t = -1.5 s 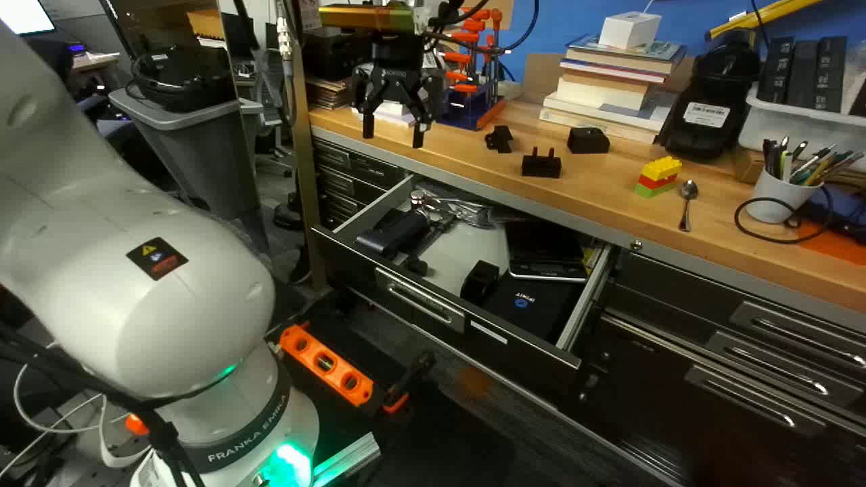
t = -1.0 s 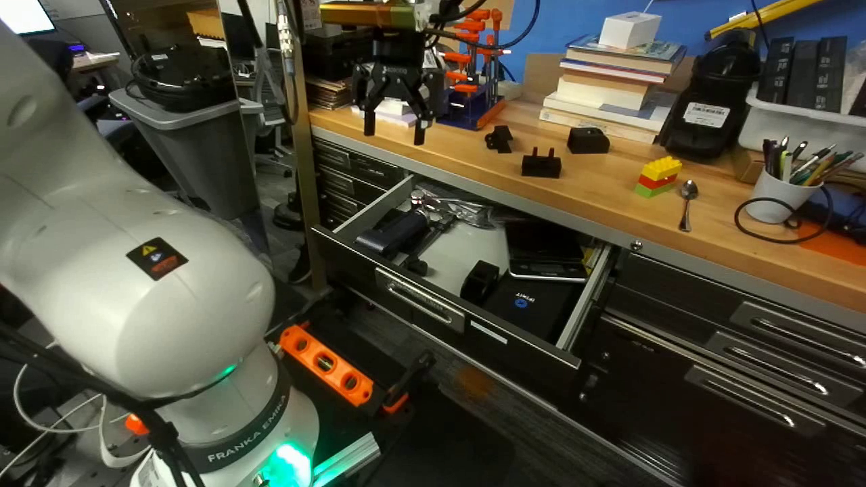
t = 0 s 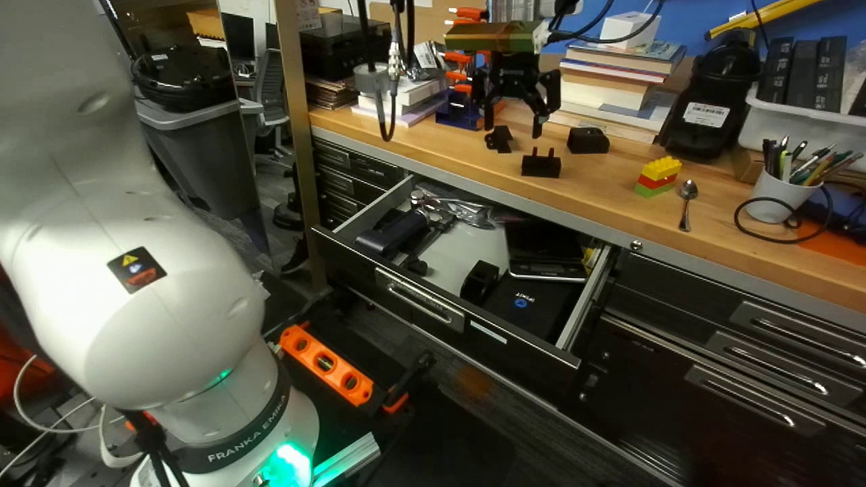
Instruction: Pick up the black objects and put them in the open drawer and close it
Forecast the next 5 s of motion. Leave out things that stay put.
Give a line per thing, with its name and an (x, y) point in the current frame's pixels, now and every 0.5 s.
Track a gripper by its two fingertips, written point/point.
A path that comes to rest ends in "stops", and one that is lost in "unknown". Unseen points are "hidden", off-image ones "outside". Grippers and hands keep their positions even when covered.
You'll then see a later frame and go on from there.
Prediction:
black rounded block: (587, 141) (587, 141) (587, 141) (587, 141) (587, 141) (587, 140) (590, 134) (593, 127) (592, 121) (563, 115) (526, 125)
gripper: (534, 137)/(489, 131) (577, 122)/(535, 113) (583, 135)/(551, 118) (582, 138)/(557, 120) (590, 143)/(569, 124) (592, 152)/(574, 133) (588, 159)/(573, 148) (590, 158)/(574, 151) (603, 132)/(584, 126) (591, 118)/(569, 112) (531, 137)/(510, 128)

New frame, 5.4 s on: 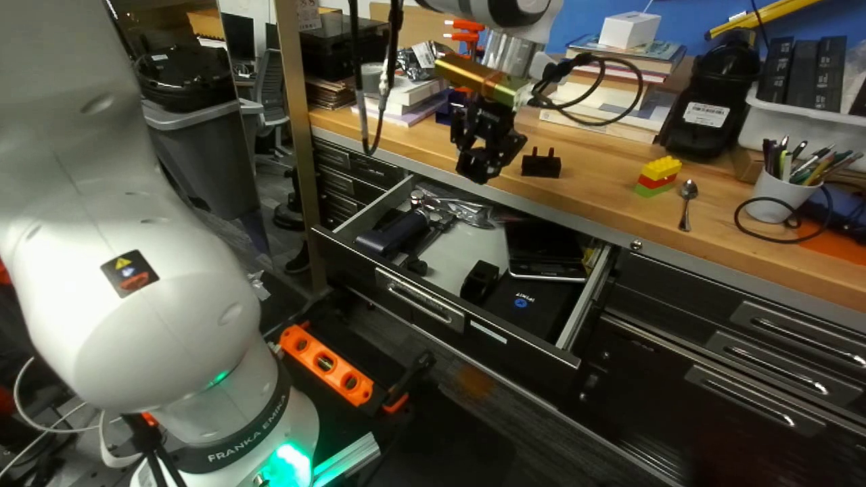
black rounded block: (478, 166) (460, 222) (453, 254) (449, 266) stops
gripper: (483, 183)/(463, 172) (459, 244)/(441, 234) (459, 269)/(442, 260) (453, 279)/(435, 266) (466, 269)/(437, 248) (508, 200)/(467, 186) (539, 162)/(491, 157) (554, 166)/(508, 164) (574, 166)/(530, 162) (570, 161)/(529, 156) (565, 159)/(524, 153)

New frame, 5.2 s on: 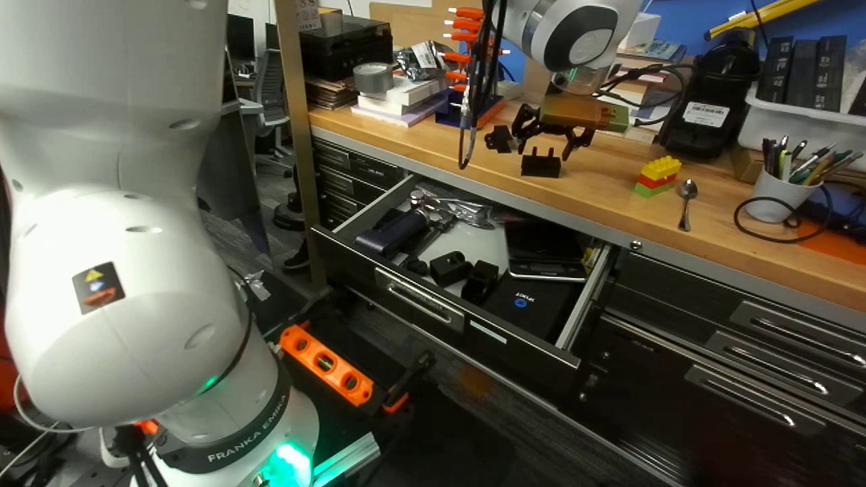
black block with two prongs: (541, 164) (535, 163) (532, 161) (504, 172) (445, 199) (426, 234) (425, 249) stops
gripper: (562, 159)/(522, 154) (547, 156)/(525, 154) (543, 155)/(524, 153) (516, 164)/(496, 163) (459, 192)/(439, 189) (438, 231)/(419, 227) (438, 244)/(419, 240) (445, 241)/(417, 237) (460, 229)/(422, 223) (479, 191)/(439, 184) (488, 157)/(447, 156)

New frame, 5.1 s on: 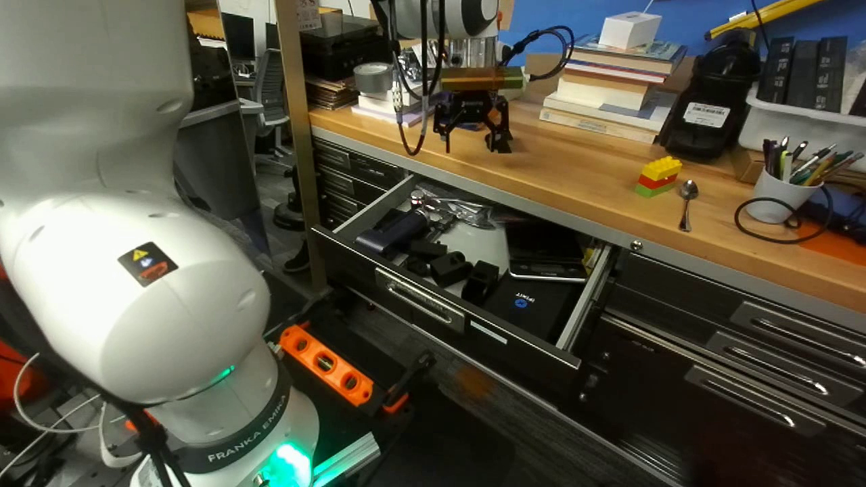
gripper: (491, 151)/(450, 152) (506, 133)/(467, 139) (522, 128)/(485, 136) (531, 132)/(495, 138) (531, 131)/(496, 136) (526, 134)/(491, 134) (524, 136)/(490, 134) (523, 141)/(489, 138) (517, 142)/(499, 140) (518, 141)/(504, 140) (533, 138)/(517, 137)

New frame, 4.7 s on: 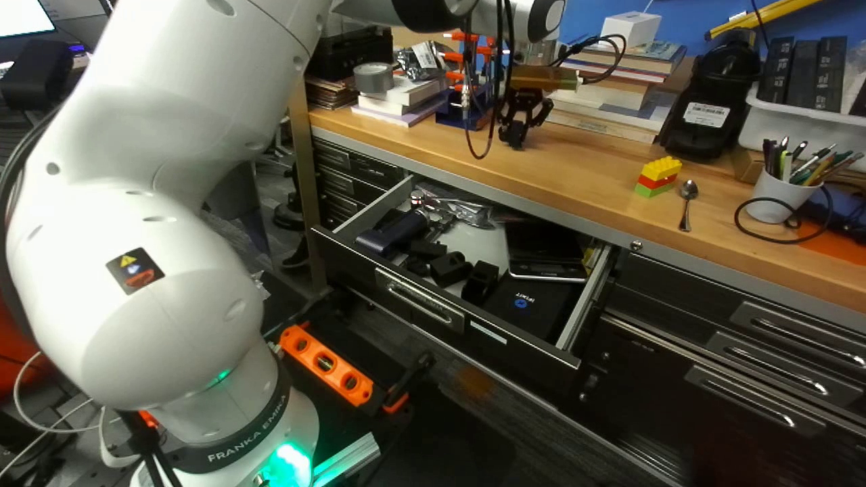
small black angular part: (513, 134) (508, 145) (501, 159) (483, 196) (468, 226) (467, 232) (468, 237) stops
gripper: (522, 141)/(508, 140) (534, 139)/(518, 137) (512, 171)/(496, 167) (484, 216)/(469, 210) (477, 234)/(463, 228) (476, 238)/(462, 233) (483, 241)/(456, 233) (489, 242)/(455, 228) (480, 249)/(453, 229) (430, 279)/(423, 255) (379, 298)/(390, 276)

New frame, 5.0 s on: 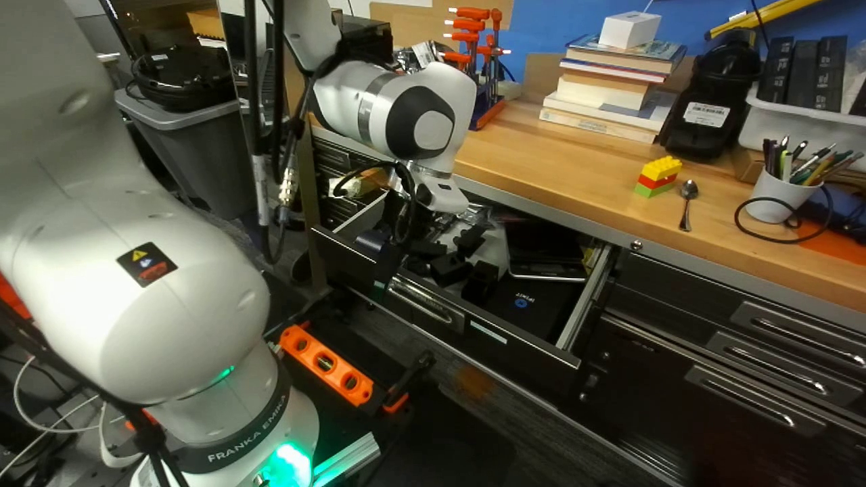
black rounded block: (449, 268) (449, 268) (462, 254) hidden hidden hidden hidden hidden hidden hidden hidden
black drawer with silver handle: (463, 276) (463, 276) (472, 268) (486, 256) (500, 246) (506, 242) (511, 239) stops
gripper: (379, 298)/(390, 276) (362, 303)/(380, 281) (388, 302)/(402, 275) (433, 294)/(442, 262) (460, 273)/(462, 240) (480, 255)/(478, 222) (479, 257)/(475, 225) (477, 261)/(471, 229) (476, 264)/(457, 235) (474, 212)/(439, 193) (433, 180)/(392, 162)

